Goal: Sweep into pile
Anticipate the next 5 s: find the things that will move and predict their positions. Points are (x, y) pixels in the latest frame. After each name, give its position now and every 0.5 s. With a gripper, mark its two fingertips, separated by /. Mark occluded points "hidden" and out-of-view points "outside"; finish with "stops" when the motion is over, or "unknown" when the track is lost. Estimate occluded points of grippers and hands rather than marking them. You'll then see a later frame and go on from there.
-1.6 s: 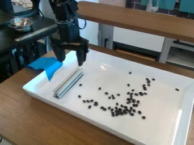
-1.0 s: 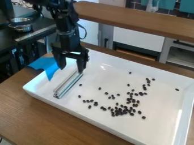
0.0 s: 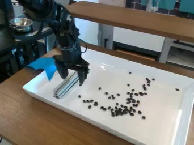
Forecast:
silver aluminium bar: (69, 83) (69, 83) (69, 83) (74, 86) (80, 89) (90, 93) (112, 101) (134, 109) (149, 117) (133, 107) (100, 83)
black beans: (125, 101) (125, 101) (125, 101) (125, 101) (125, 101) (127, 102) (136, 107) (144, 111) (158, 118) stops
black robot gripper: (64, 79)/(81, 84) (63, 82)/(78, 88) (62, 85)/(75, 91) (65, 91)/(73, 96) (71, 94)/(80, 99) (81, 98)/(90, 105) (103, 106)/(114, 112) (125, 114)/(137, 120) (141, 123)/(154, 130) (124, 113)/(137, 119) (92, 87)/(102, 92)

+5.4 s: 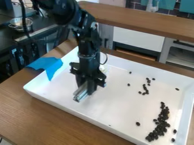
silver aluminium bar: (90, 84) (86, 88) (84, 92) (87, 94) (94, 97) (112, 105) (133, 114) (143, 114) (125, 88) (108, 72) (109, 75)
black robot gripper: (81, 90)/(90, 95) (77, 93)/(85, 98) (75, 96)/(83, 102) (78, 97)/(86, 104) (86, 101)/(94, 107) (103, 110)/(112, 116) (122, 120)/(134, 127) (133, 123)/(146, 130) (118, 94)/(129, 98) (101, 76)/(111, 79) (102, 78)/(112, 82)

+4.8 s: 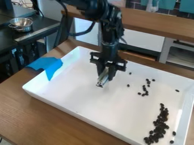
silver aluminium bar: (107, 74) (112, 77) (116, 80) (126, 85) (139, 90) (155, 96) (162, 101) (122, 84) (86, 77) (82, 88) (84, 96)
black beans: (157, 119) (157, 119) (157, 119) (158, 119) (158, 120) (161, 121) stops
black robot gripper: (100, 77)/(110, 81) (105, 80)/(114, 84) (109, 84)/(119, 88) (119, 88)/(128, 92) (131, 93)/(142, 98) (148, 99)/(159, 104) (154, 104)/(166, 110) (114, 88)/(125, 93) (78, 81)/(86, 86) (73, 91)/(80, 97) (74, 99)/(81, 106)

